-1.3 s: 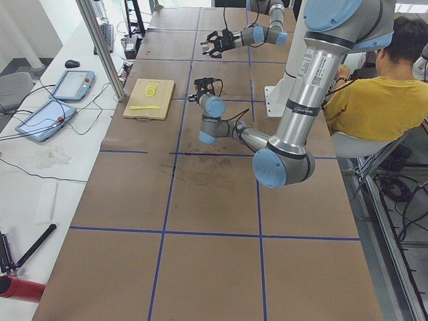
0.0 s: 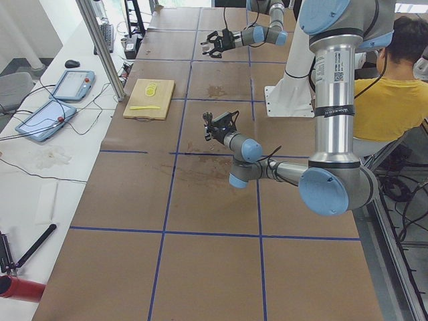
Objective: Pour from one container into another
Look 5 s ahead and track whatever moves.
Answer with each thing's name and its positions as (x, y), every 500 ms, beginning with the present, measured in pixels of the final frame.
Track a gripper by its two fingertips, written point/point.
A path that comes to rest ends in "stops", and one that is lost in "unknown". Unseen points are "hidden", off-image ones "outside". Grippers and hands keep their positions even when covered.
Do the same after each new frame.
steel jigger: (208, 122) (209, 130) (210, 138) (211, 146) (212, 149) (213, 153) (215, 154) (216, 153) stops
robot's left gripper: (206, 125)/(209, 123) (214, 136)/(217, 133) (207, 143)/(210, 141) (205, 149)/(207, 147) (208, 154)/(210, 151) (210, 158)/(212, 155) (211, 157)/(213, 154) (212, 157)/(213, 154) (213, 156)/(215, 153) (214, 153)/(216, 150) (215, 153)/(217, 150)

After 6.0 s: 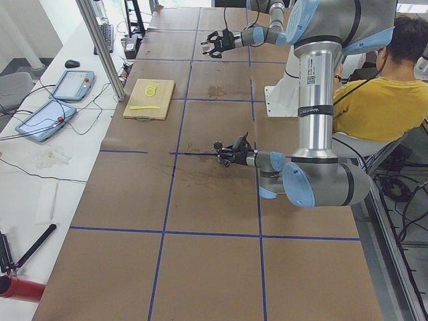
robot's left gripper: (215, 154)/(217, 151) (215, 153)/(217, 150) (215, 153)/(217, 150) (215, 153)/(217, 150) (215, 153)/(217, 150) (215, 153)/(217, 150) (215, 154)/(217, 151) (214, 155)/(218, 149) (213, 156)/(221, 144) (212, 153)/(220, 139) (211, 144)/(219, 130)

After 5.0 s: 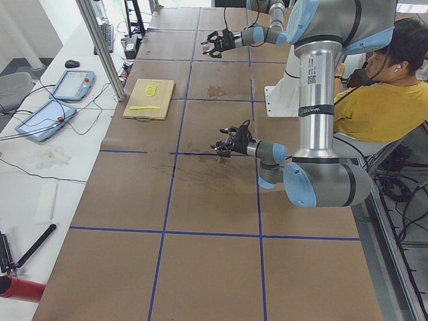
robot's left gripper: (211, 145)/(219, 131) (206, 132)/(217, 120) (181, 134)/(196, 125) (140, 147)/(156, 143) (100, 165)/(119, 164) (84, 219)/(106, 210) (143, 246)/(155, 225) (160, 229)/(165, 205) (160, 224)/(165, 201) (173, 229)/(177, 205) (174, 228)/(178, 205)
robot's right gripper: (201, 52)/(199, 43) (201, 52)/(199, 43) (201, 52)/(199, 43) (201, 52)/(199, 43) (201, 52)/(199, 43) (201, 52)/(200, 44) (201, 52)/(200, 44) (201, 52)/(200, 44) (201, 49)/(199, 42) (201, 46)/(200, 39) (202, 43)/(202, 37)

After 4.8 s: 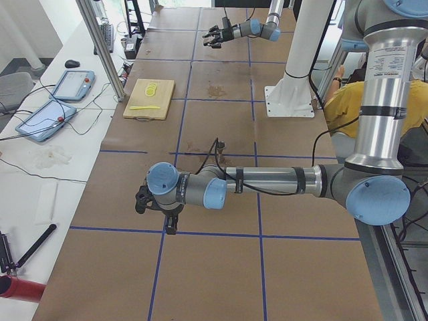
clear glass cup: (207, 41) (209, 42) (211, 44) (215, 50) (217, 52) (219, 54) stops
robot's right gripper: (202, 44)/(201, 37) (204, 44)/(203, 38) (206, 49)/(207, 44) (210, 55)/(210, 51) (212, 57)/(212, 53) (213, 58)/(214, 54) (214, 59)/(214, 55) (214, 59)/(214, 55) (214, 60)/(215, 56) (216, 61)/(216, 53) (215, 59)/(215, 52)

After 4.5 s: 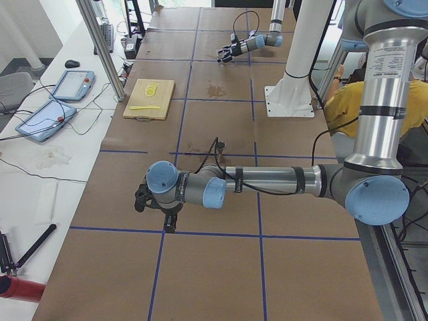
robot's right gripper: (216, 61)/(216, 53) (215, 59)/(215, 52) (214, 54)/(214, 47) (211, 52)/(211, 44) (198, 44)/(198, 36) (191, 26)/(190, 17) (196, 10)/(193, 2) (206, 10)/(204, 3) (210, 10)/(210, 5) (211, 7)/(211, 3) (209, 6)/(209, 1)

